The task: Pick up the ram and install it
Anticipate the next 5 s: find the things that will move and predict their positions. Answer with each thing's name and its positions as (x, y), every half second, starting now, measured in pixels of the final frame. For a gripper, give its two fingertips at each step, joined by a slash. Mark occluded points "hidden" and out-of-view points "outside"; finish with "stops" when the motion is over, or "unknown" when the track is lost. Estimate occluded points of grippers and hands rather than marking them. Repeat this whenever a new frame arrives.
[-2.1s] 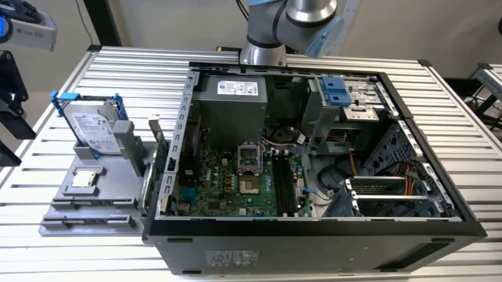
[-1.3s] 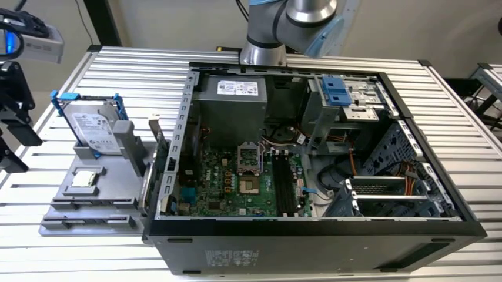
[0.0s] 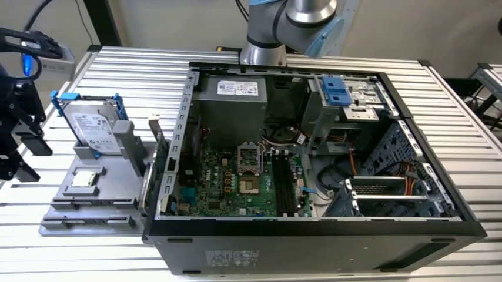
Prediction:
gripper: (49, 139)/(23, 193) (52, 143)/(26, 197) (55, 146)/(29, 199) (57, 149)/(33, 202) (60, 153)/(37, 205) (63, 156)/(41, 208) (66, 160)/(44, 211) (69, 164)/(48, 214) (72, 167)/(51, 217) (74, 170)/(53, 220) (76, 174)/(56, 223)

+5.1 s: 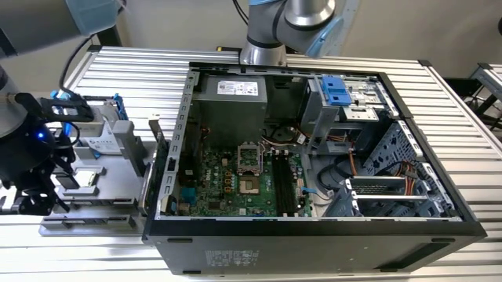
gripper: (77, 175)/(56, 224) (79, 178)/(59, 227) (81, 182)/(61, 230) (83, 185)/(64, 233) (84, 188)/(65, 237) (86, 192)/(67, 240) (87, 195)/(69, 243) (89, 197)/(71, 245) stops

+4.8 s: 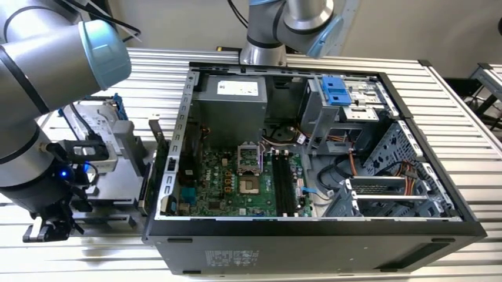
gripper: (90, 198)/(72, 245) (90, 198)/(72, 245) (90, 198)/(72, 245) (89, 197)/(71, 244) (89, 196)/(71, 243) (89, 196)/(71, 243) (88, 195)/(70, 242) (82, 220)/(82, 220) stops

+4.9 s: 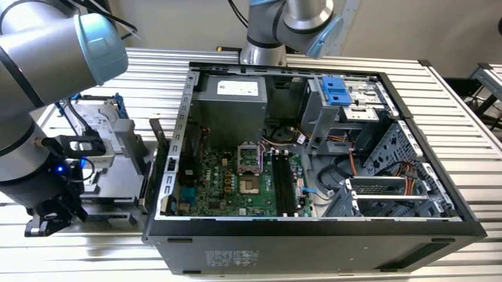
RAM stick: (87, 218) (85, 216) (82, 214) (80, 212) (78, 211) (76, 210) (74, 208) (72, 205) (70, 202) (68, 199) (66, 196)
gripper: (82, 220)/(82, 220) (81, 218)/(81, 218) (78, 216)/(78, 216) (76, 214)/(76, 214) (75, 213)/(75, 213) (74, 211)/(74, 211) (72, 209)/(72, 209) (69, 206)/(69, 206) (66, 204)/(66, 204) (63, 201)/(63, 201) (60, 197)/(60, 197)

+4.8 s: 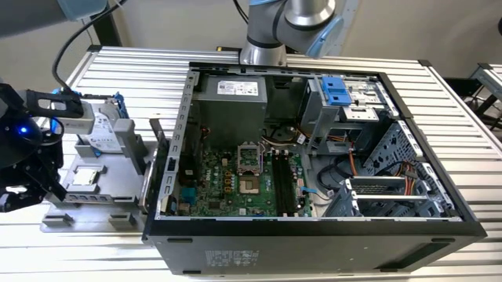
RAM stick: (67, 197) (65, 194) (63, 191) (60, 187) (57, 183) (53, 178) (49, 172) (44, 166) (39, 159) (34, 152) (30, 148)
gripper: (61, 199)/(61, 199) (58, 196)/(58, 196) (55, 192)/(55, 192) (51, 189)/(51, 189) (47, 185)/(47, 185) (43, 180)/(43, 180) (37, 174)/(37, 174) (31, 167)/(31, 167) (25, 160)/(25, 160) (19, 154)/(19, 154) (13, 147)/(13, 147)

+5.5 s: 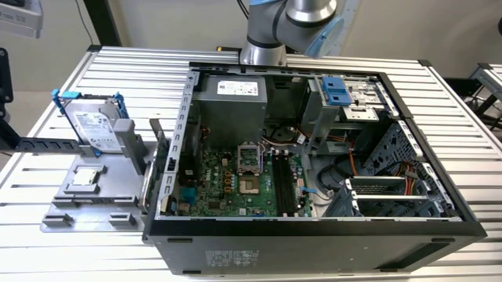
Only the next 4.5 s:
RAM stick: (27, 146) (38, 146) (48, 146) (60, 146) (74, 146) (88, 146) (103, 146) (118, 146) (133, 146) (142, 146)
gripper: (13, 147)/(13, 147) (18, 147)/(18, 147) (34, 147)/(34, 147) (49, 147)/(49, 147) (63, 147)/(63, 147) (79, 147)/(79, 147) (94, 147)/(94, 147) (110, 147)/(110, 147) (125, 147)/(125, 147) (140, 147)/(140, 147)

